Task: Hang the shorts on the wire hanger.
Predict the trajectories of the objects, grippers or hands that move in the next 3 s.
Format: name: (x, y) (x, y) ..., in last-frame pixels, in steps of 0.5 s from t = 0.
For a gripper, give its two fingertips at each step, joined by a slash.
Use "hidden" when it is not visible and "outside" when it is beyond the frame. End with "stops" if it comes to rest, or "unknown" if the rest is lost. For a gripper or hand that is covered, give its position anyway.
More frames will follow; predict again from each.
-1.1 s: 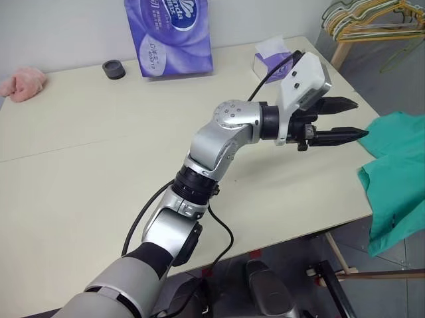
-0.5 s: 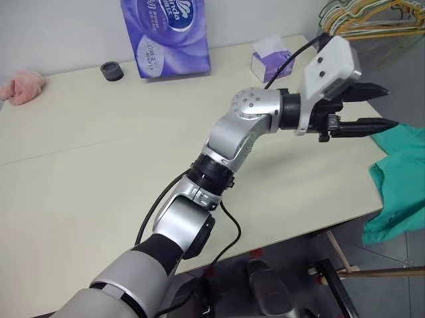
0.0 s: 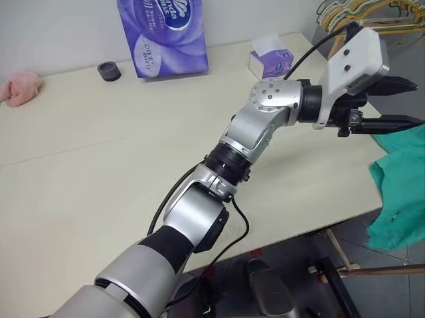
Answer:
teal green shorts: (405, 183) (404, 190) (404, 193) (402, 199) (413, 201) (415, 229) (417, 258)
left gripper: (418, 87)/(424, 122) (421, 87)/(424, 124) (420, 91)/(424, 129) (421, 93)/(424, 130) (420, 100)/(422, 136) (294, 125)/(310, 145) (169, 150)/(198, 153)

